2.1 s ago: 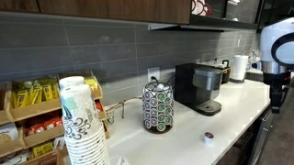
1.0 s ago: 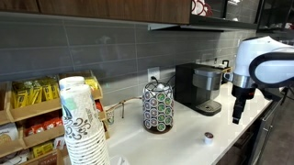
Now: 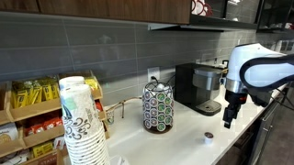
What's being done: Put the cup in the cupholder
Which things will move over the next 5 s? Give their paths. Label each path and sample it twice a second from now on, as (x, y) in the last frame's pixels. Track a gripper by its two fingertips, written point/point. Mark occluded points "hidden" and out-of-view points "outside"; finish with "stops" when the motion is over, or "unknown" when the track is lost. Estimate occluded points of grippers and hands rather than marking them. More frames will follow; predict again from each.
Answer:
gripper: (233, 118)/(227, 127) (228, 122)/(220, 130) (228, 122)/(220, 130) (223, 125)/(214, 131) (217, 130)/(208, 137) (216, 132)/(207, 139) (217, 133)/(207, 140) (215, 133)/(205, 139) stops

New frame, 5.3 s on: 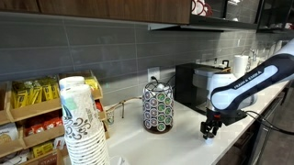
white coffee pod with dark lid: (209, 138) (209, 138) (209, 137) (210, 137) (210, 137) (210, 137) (205, 131) (194, 119) (185, 112) (183, 109) (180, 103)
gripper: (214, 134)/(205, 138) (212, 134)/(205, 137) (212, 133)/(205, 137) (214, 133)/(206, 137) (215, 134)/(207, 138) (215, 135)/(208, 137) (212, 128)/(205, 131) (197, 116)/(191, 117) (189, 110)/(184, 110) (189, 109)/(183, 108) (185, 102)/(180, 100)

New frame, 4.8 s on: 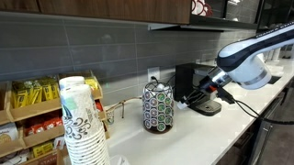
white coffee pod with dark lid: (181, 105) (178, 99) (177, 95) (177, 94) (176, 93) (175, 93) stops
gripper: (187, 104)/(182, 103) (183, 100)/(179, 97) (182, 96)/(178, 92) (182, 95)/(178, 91) (180, 94)/(177, 90) (179, 95)/(176, 91) stops

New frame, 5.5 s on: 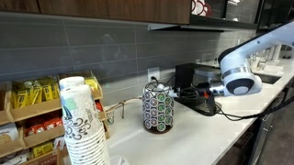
gripper: (177, 96)/(174, 92) (176, 95)/(174, 92) (175, 96)/(172, 92) (174, 96)/(172, 92) (173, 97)/(171, 92) (172, 96)/(170, 92) (172, 96)/(169, 91) (173, 97)/(169, 91) (176, 97)/(171, 89) (180, 93)/(176, 85) (187, 89)/(182, 82)

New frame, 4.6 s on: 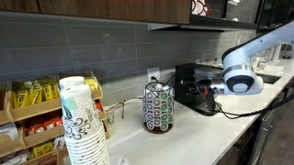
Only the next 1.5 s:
gripper: (181, 92)/(177, 84) (189, 88)/(183, 82) (197, 81)/(191, 77) (206, 78)/(200, 75)

